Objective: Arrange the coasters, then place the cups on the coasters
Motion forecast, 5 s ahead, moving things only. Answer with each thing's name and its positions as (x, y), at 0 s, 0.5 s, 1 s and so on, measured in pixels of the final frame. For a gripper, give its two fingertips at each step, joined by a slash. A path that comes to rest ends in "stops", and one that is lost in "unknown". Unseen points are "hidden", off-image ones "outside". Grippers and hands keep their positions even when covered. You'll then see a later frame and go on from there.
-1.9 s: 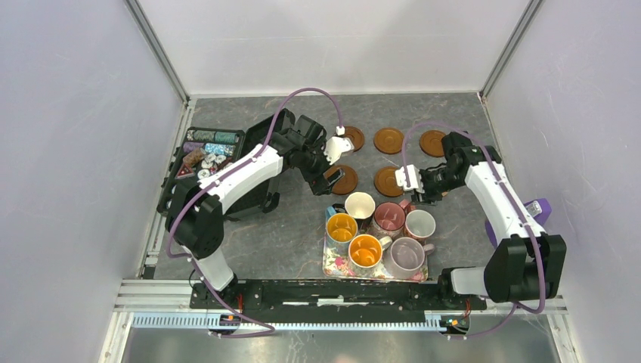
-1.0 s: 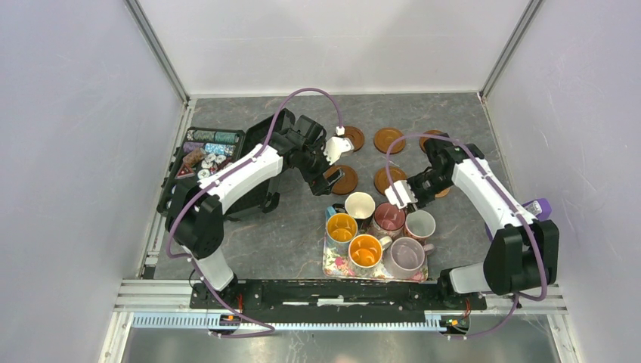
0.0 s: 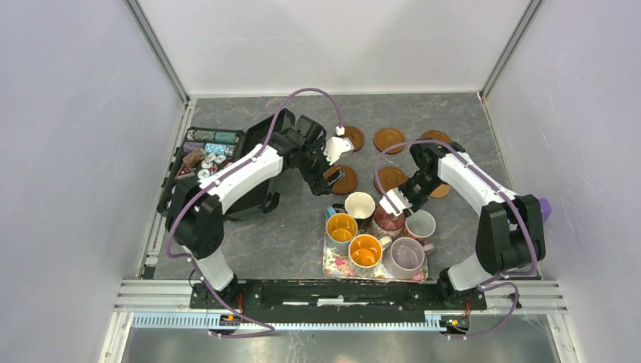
pink mug: (390, 219) (389, 219) (391, 215) (396, 203) (404, 183) (435, 135) (460, 133) (444, 131) stops
robot's left gripper: (319, 171)/(330, 192) (319, 171)/(329, 193) (319, 171)/(330, 193) (321, 169)/(332, 191) (321, 165)/(333, 187) (324, 151)/(337, 173) (324, 149)/(337, 171) stops
robot's right gripper: (400, 212)/(394, 204) (399, 212)/(395, 207) (402, 209)/(398, 204) (407, 199)/(403, 194) (419, 183)/(418, 177) (445, 145)/(449, 142) (466, 146)/(472, 145) (450, 145)/(455, 144) (447, 146)/(452, 145) (445, 145)/(450, 145) (442, 140)/(454, 140)

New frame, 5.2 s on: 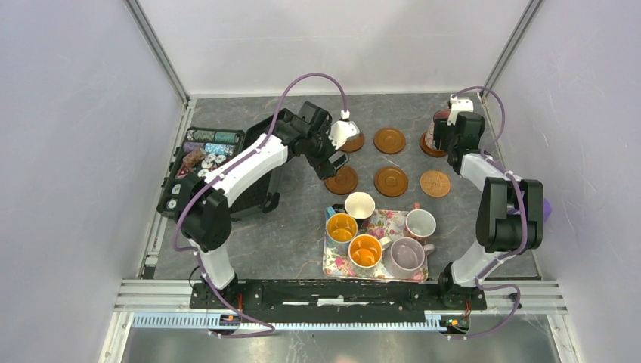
blue mug with yellow interior: (340, 230) (340, 230) (340, 230) (341, 232) (342, 234) (341, 237) (343, 237) (342, 238) (360, 195) (387, 133) (390, 124)
robot's left gripper: (323, 152)/(335, 175) (320, 179)/(324, 201) (324, 202)/(321, 223) (322, 213)/(316, 230) (328, 202)/(321, 226) (330, 216)/(325, 231) (330, 228)/(325, 240) (323, 236)/(321, 242) (332, 212)/(331, 219) (363, 145)/(367, 149) (371, 139)/(376, 142)
robot's right gripper: (439, 138)/(459, 138) (435, 137)/(464, 132) (429, 146)/(457, 138) (429, 147)/(457, 139) (427, 152)/(454, 144) (427, 155)/(454, 147) (426, 155)/(453, 147) (425, 157)/(452, 149) (425, 157)/(451, 149) (438, 143)/(467, 138) (445, 141)/(476, 140)

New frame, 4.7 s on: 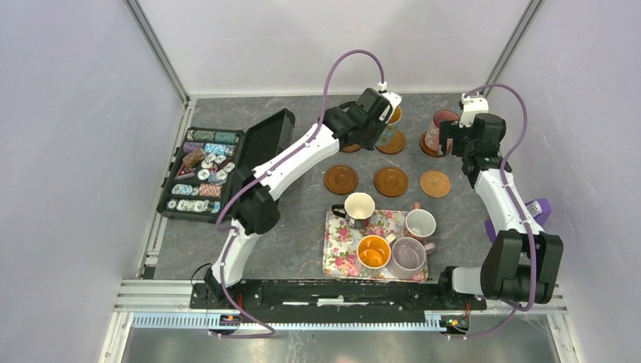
robot's left gripper: (368, 138)/(373, 142) (376, 140)/(381, 142) (380, 141)/(385, 144) (378, 143)/(383, 145) (381, 142)/(385, 144) (381, 145)/(386, 147) (377, 137)/(395, 145) (377, 123)/(385, 126) (373, 134)/(378, 136) (374, 133)/(384, 138) (376, 133)/(391, 140)

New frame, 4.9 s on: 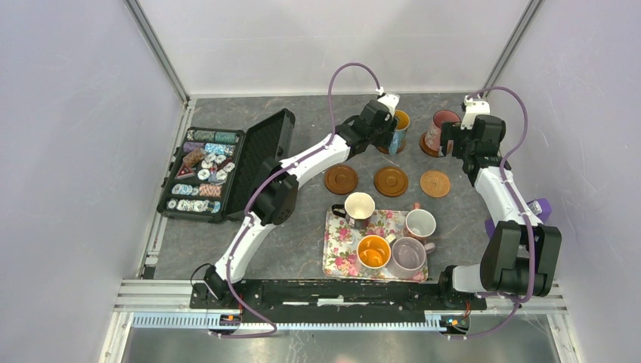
white mug with orange interior: (374, 254) (374, 254) (374, 254) (374, 254) (373, 254) (372, 254) (365, 254) (361, 254) (355, 245) (345, 217) (334, 189)
robot's left gripper: (377, 132)/(391, 138) (370, 134)/(389, 145) (337, 147)/(349, 172) (315, 159)/(329, 180) (311, 159)/(326, 180) (310, 161)/(325, 181) (309, 161)/(323, 181) (304, 160)/(320, 180) (302, 160)/(318, 180) (300, 157)/(318, 174) (291, 119)/(314, 135)
robot's right gripper: (444, 143)/(474, 142) (435, 140)/(463, 132) (413, 170)/(426, 146) (392, 219)/(384, 192) (390, 240)/(377, 222) (386, 245)/(377, 232) (379, 252)/(371, 240) (374, 251)/(368, 241) (372, 250)/(369, 245) (366, 246)/(363, 240) (347, 199)/(347, 192)

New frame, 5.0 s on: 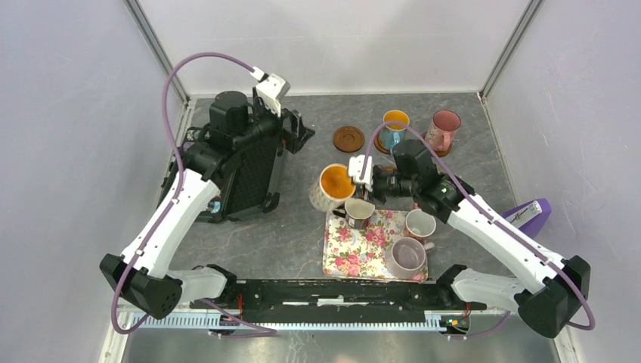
white mug with orange interior: (334, 188) (347, 150) (357, 121) (350, 125) stops
robot's left gripper: (289, 114)/(313, 130) (272, 98)/(300, 111) (265, 103)/(294, 115) (259, 106)/(288, 116) (254, 109)/(284, 118) (251, 109)/(281, 115) (248, 109)/(278, 114) (248, 110)/(277, 113) (256, 111)/(283, 117) (278, 134)/(298, 150) (305, 150)/(318, 174)
robot's right gripper: (348, 193)/(349, 186) (361, 135)/(367, 132) (361, 133)/(366, 132) (352, 136)/(357, 135) (351, 140)/(356, 139) (351, 140)/(357, 140) (347, 134)/(358, 134) (345, 136)/(354, 136) (339, 139)/(357, 139) (343, 134)/(369, 126) (370, 126)/(391, 112)

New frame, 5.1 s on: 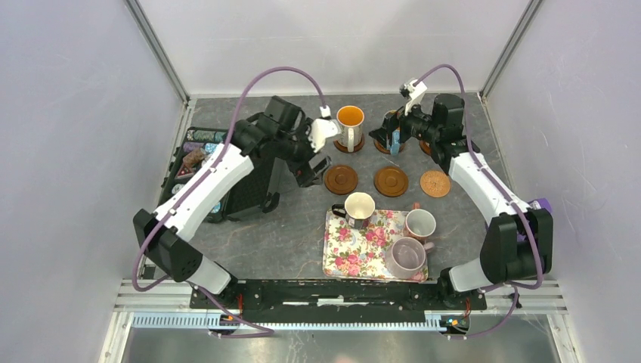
black mug with cream interior: (359, 210) (359, 210) (359, 210) (366, 210) (367, 187) (383, 158) (391, 159) (394, 169) stops
robot's left gripper: (311, 155)/(322, 181) (324, 181)/(327, 203) (340, 192)/(342, 212) (346, 211)/(346, 215) (345, 204)/(347, 207) (367, 162)/(371, 165) (375, 176)/(379, 179) (383, 181)/(386, 183) (382, 184)/(386, 186) (383, 182)/(389, 185) (380, 179)/(394, 187)
robot's right gripper: (370, 132)/(388, 117) (401, 134)/(420, 116) (420, 148)/(441, 134) (423, 150)/(444, 137) (425, 151)/(446, 139) (432, 156)/(456, 148) (442, 168)/(467, 159) stops

